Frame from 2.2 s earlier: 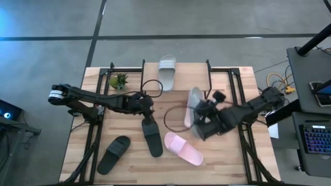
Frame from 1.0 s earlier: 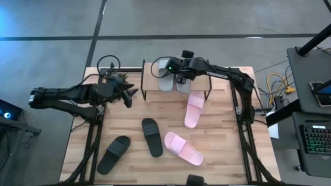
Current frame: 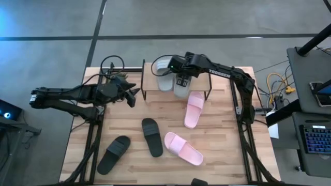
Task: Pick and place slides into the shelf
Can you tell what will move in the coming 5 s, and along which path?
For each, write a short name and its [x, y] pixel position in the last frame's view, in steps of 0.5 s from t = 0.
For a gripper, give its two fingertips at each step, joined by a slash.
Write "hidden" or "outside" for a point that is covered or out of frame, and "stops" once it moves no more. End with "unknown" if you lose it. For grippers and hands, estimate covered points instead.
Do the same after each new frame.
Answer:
robot's left gripper: [136, 84]/[140, 87] [136, 84]/[140, 88] [137, 81]/[140, 84] [147, 71]/[149, 72] [151, 66]/[152, 66] [152, 65]/[153, 66] [154, 67]/[155, 68] [155, 65]/[156, 66] [157, 69]/[157, 70] [156, 72]/[157, 73] [157, 74]/[158, 75]
robot's right gripper: [184, 72]/[185, 68] [186, 73]/[187, 68] [192, 75]/[195, 71] [202, 73]/[202, 73] [199, 72]/[199, 72] [194, 72]/[194, 72] [191, 65]/[191, 65] [197, 65]/[197, 65] [195, 68]/[195, 68] [192, 67]/[192, 67] [197, 75]/[197, 75]

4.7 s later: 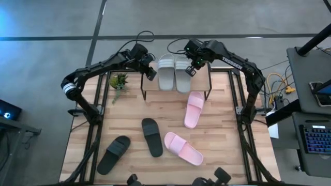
robot's left gripper: [154, 72]/[155, 73] [163, 80]/[164, 81] [166, 83]/[166, 84] [166, 86]/[167, 87] [166, 86]/[167, 87] [166, 82]/[166, 83] [152, 87]/[153, 88] [138, 93]/[139, 94] [137, 93]/[137, 94] [138, 94]/[139, 95] [137, 96]/[138, 97]
robot's right gripper: [195, 66]/[195, 66] [194, 79]/[194, 79] [191, 89]/[191, 89] [183, 98]/[183, 98] [183, 94]/[183, 94] [184, 93]/[184, 93] [199, 116]/[199, 116] [191, 128]/[191, 128] [190, 129]/[190, 129] [194, 123]/[194, 123] [191, 139]/[191, 139]

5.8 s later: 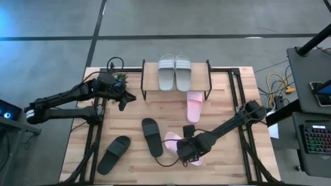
pink slide: [184, 149] [184, 149] [182, 148] [185, 147] [184, 146] [181, 143] [176, 127] [178, 118] [180, 118] stops
robot's right gripper: [187, 147]/[185, 138] [179, 151]/[176, 143] [176, 150]/[175, 144] [183, 149]/[180, 140] [184, 147]/[181, 138] [180, 140]/[178, 136] [175, 117]/[175, 116] [180, 108]/[180, 108] [181, 111]/[181, 110] [182, 115]/[184, 110] [180, 142]/[181, 141]

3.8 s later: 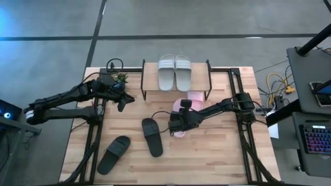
pink slide: [180, 118] [180, 118] [181, 117] [181, 117] [181, 113] [180, 108] [180, 106] stops
robot's left gripper: [134, 98]/[135, 100] [134, 98]/[135, 100] [134, 98]/[135, 100] [134, 98]/[135, 100] [134, 99]/[134, 100] [134, 99]/[134, 100] [131, 98]/[132, 99] [135, 105]/[135, 106] [148, 110]/[148, 111] [163, 111]/[163, 113] [173, 109]/[173, 110]
robot's right gripper: [181, 110]/[181, 110] [182, 114]/[183, 110] [183, 133]/[186, 130] [182, 142]/[182, 142] [180, 134]/[180, 134] [181, 125]/[181, 125] [175, 130]/[175, 130] [183, 103]/[183, 103] [186, 101]/[186, 101] stops

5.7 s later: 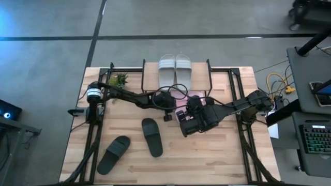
robot's left gripper: [176, 106]/[176, 107] [170, 109]/[170, 111] [171, 109]/[171, 111] [170, 115]/[170, 116] [170, 120]/[170, 122] [155, 122]/[155, 124] [143, 122]/[144, 123] [137, 133]/[137, 134] [134, 134]/[135, 136] [141, 136]/[142, 137] [150, 130]/[150, 131]
robot's right gripper: [189, 102]/[189, 102] [189, 102]/[189, 102] [189, 102]/[190, 102] [189, 102]/[190, 102] [190, 103]/[190, 103] [186, 112]/[186, 112] [178, 126]/[178, 126] [170, 132]/[170, 132] [162, 129]/[162, 129] [159, 132]/[159, 132] [159, 136]/[160, 136]

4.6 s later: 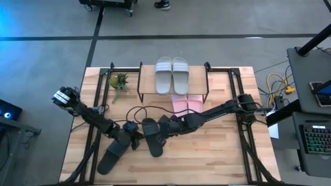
black slide: [152, 137] [158, 134] [159, 134] [159, 134] [165, 136] [165, 136] [166, 132] stops
robot's left gripper: [143, 136]/[144, 137] [151, 128]/[152, 129] [152, 129]/[153, 130] [151, 133]/[152, 134] [157, 137]/[157, 138] [156, 138]/[157, 139] [156, 135]/[157, 137] [159, 131]/[160, 132] [157, 133]/[158, 134] [148, 133]/[148, 134] [125, 148]/[126, 150]
robot's right gripper: [159, 132]/[159, 132] [160, 136]/[160, 136] [160, 136]/[160, 136] [174, 138]/[174, 138] [174, 138]/[174, 138] [174, 137]/[174, 136] [173, 132]/[173, 132] [178, 134]/[178, 133] [179, 136]/[179, 136] stops

